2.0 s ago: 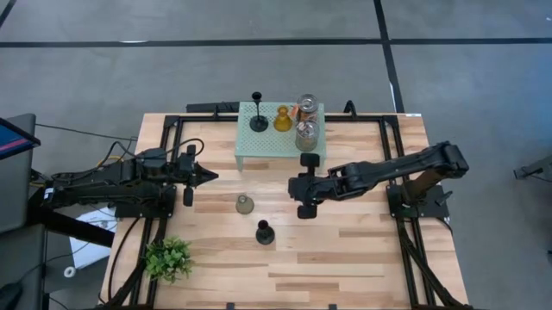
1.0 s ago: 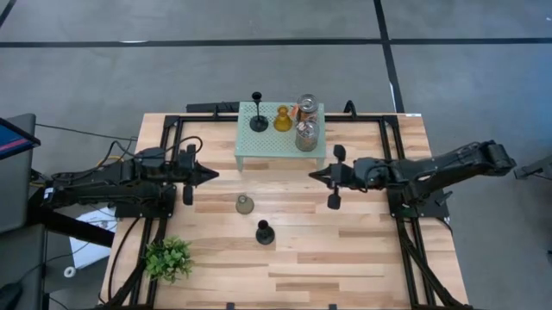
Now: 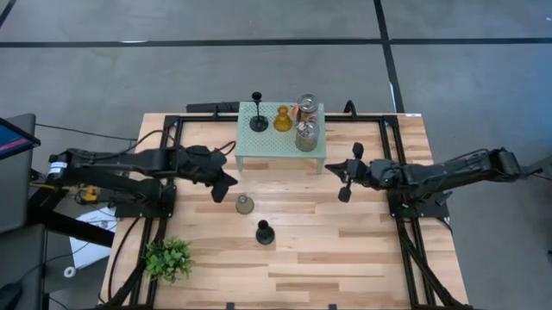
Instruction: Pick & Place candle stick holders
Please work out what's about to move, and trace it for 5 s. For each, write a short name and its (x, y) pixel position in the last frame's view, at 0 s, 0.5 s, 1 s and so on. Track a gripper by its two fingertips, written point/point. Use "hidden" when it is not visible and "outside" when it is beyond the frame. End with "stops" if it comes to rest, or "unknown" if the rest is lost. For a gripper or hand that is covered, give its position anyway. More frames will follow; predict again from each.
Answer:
grey-green glass candle holder: (245, 204) (245, 204) (245, 204) (245, 204) (245, 204) (244, 204) (244, 203) (250, 191) (264, 166) (271, 137) (275, 139)
robot's left gripper: (237, 182)/(237, 182) (234, 187)/(234, 187) (235, 187)/(235, 187) (237, 186)/(238, 188) (236, 186)/(241, 192) (237, 194)/(241, 199) (240, 196)/(241, 197) (242, 189)/(243, 189) (255, 161)/(255, 161) (263, 132)/(263, 133) (269, 134)/(270, 134)
robot's right gripper: (325, 166)/(325, 166) (334, 169)/(334, 169) (339, 185)/(339, 185) (338, 182)/(338, 182) stops

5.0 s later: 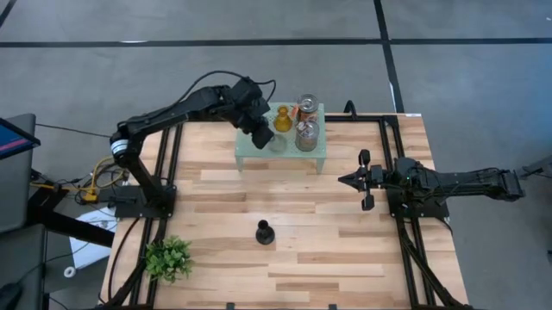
robot's left gripper: (269, 134)/(270, 134) (272, 130)/(272, 131) (269, 135)/(270, 135) (271, 134)/(272, 135) (273, 133)/(274, 135) (274, 129)/(276, 132) (277, 125)/(279, 129) (274, 121)/(276, 124) (269, 147)/(270, 149) (263, 157)/(263, 158) (264, 148)/(264, 148)

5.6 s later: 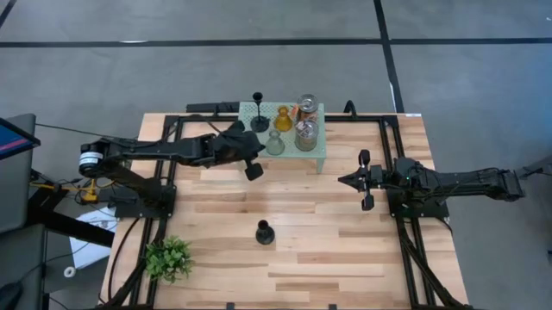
robot's left gripper: (265, 145)/(265, 145) (267, 146)/(267, 146) (271, 148)/(271, 148) (266, 149)/(266, 149) (252, 170)/(252, 170) (260, 177)/(260, 178) (264, 178)/(264, 178) (265, 175)/(265, 175) (263, 165)/(263, 165) (262, 168)/(262, 168) (265, 202)/(265, 202)

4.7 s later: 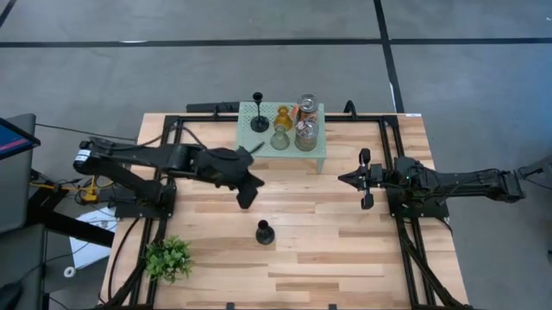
black metal candlestick holder: (265, 232) (265, 232) (265, 232) (265, 232) (265, 232) (264, 232) (263, 227) (260, 202) (254, 174) (248, 145) (252, 136)
robot's left gripper: (263, 182)/(263, 182) (262, 204)/(262, 204) (258, 210)/(258, 211) (256, 217)/(259, 221) (257, 218)/(261, 224) (258, 218)/(262, 222) (262, 220)/(262, 220) (261, 209)/(261, 209) (246, 170)/(246, 170) (238, 138)/(238, 138) (244, 127)/(244, 127)

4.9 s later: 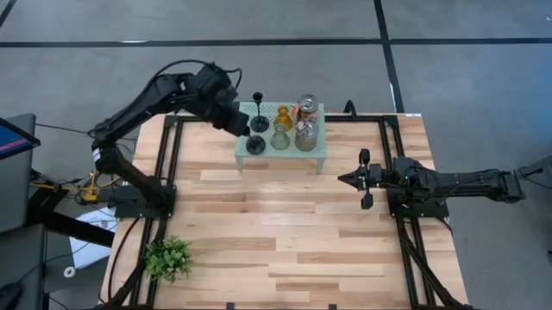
black metal candlestick holder: (251, 137) (254, 135) (258, 132) (260, 131) stops
robot's left gripper: (243, 128)/(243, 128) (246, 119)/(246, 119) (247, 121)/(247, 121) (247, 123)/(248, 123) (248, 117)/(248, 117) (245, 117)/(245, 117) (241, 134)/(241, 135) (233, 146)/(233, 146) (208, 170)/(208, 170) (201, 190)/(201, 190) (205, 207)/(205, 207)
robot's right gripper: (338, 178)/(338, 178) (338, 178)/(338, 178) (338, 178)/(338, 178) (338, 178)/(338, 178) (338, 178)/(338, 178) (338, 178)/(338, 178) (338, 178)/(338, 178) (338, 177)/(338, 177) (340, 181)/(340, 181) (350, 179)/(350, 179) (356, 190)/(356, 190)

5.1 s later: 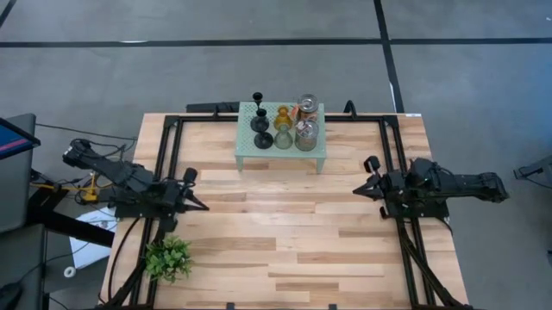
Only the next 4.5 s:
robot's left gripper: (209, 209)/(209, 210) (215, 201)/(215, 201) (220, 186)/(220, 187) (214, 180)/(214, 181) (209, 182)/(209, 182) (209, 183)/(209, 183) (213, 190)/(213, 190) (218, 192)/(218, 192) (220, 196)/(220, 196) (221, 190)/(221, 190)
robot's right gripper: (354, 191)/(354, 191) (352, 187)/(352, 187) (353, 186)/(353, 186) (356, 180)/(356, 180) (360, 177)/(360, 177) (360, 174)/(360, 174) (352, 175)/(352, 175) (350, 177)/(350, 177) stops

